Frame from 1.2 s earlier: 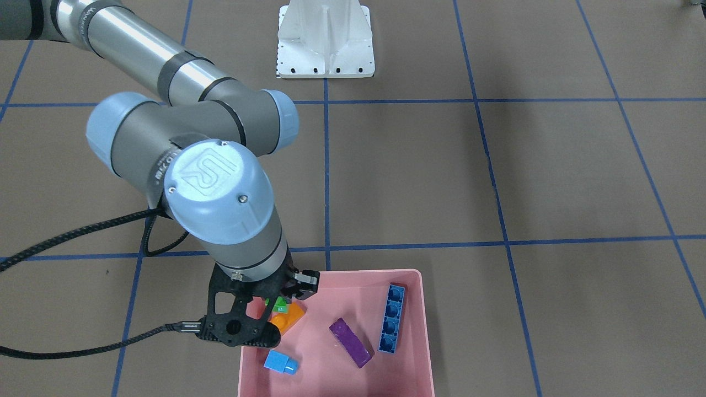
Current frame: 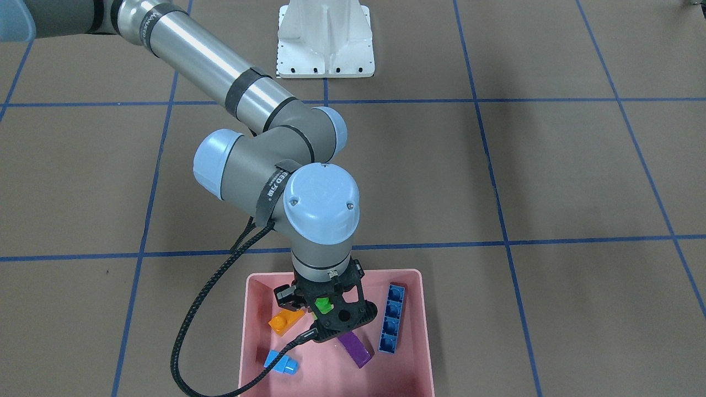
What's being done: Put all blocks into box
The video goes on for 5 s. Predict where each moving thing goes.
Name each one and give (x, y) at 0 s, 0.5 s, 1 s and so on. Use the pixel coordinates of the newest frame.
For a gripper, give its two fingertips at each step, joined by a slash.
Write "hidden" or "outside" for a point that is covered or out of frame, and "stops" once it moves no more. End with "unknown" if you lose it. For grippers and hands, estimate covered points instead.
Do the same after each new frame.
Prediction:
robot's right gripper: (327, 301)/(309, 307) (347, 293)/(299, 304) (318, 295)/(262, 305) (197, 287)/(138, 299) (30, 246)/outside outside outside outside outside outside outside

